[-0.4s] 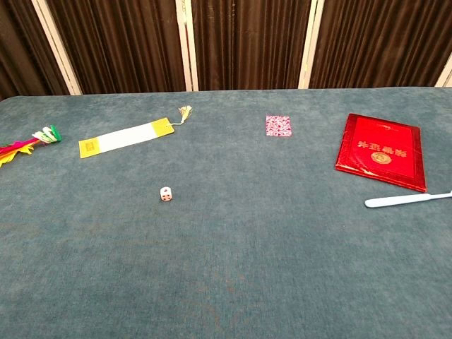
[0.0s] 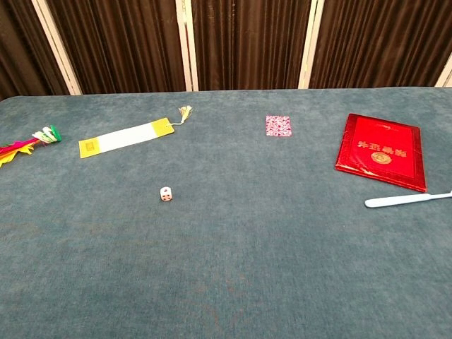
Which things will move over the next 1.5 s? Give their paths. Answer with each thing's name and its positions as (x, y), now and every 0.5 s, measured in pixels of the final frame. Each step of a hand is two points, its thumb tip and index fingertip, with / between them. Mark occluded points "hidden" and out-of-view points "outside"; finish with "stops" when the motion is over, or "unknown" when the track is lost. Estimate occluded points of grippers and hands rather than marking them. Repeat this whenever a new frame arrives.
five-fingered robot hand: outside (83, 167)/(124, 134) (128, 210)/(163, 184) (119, 219)/(153, 193)

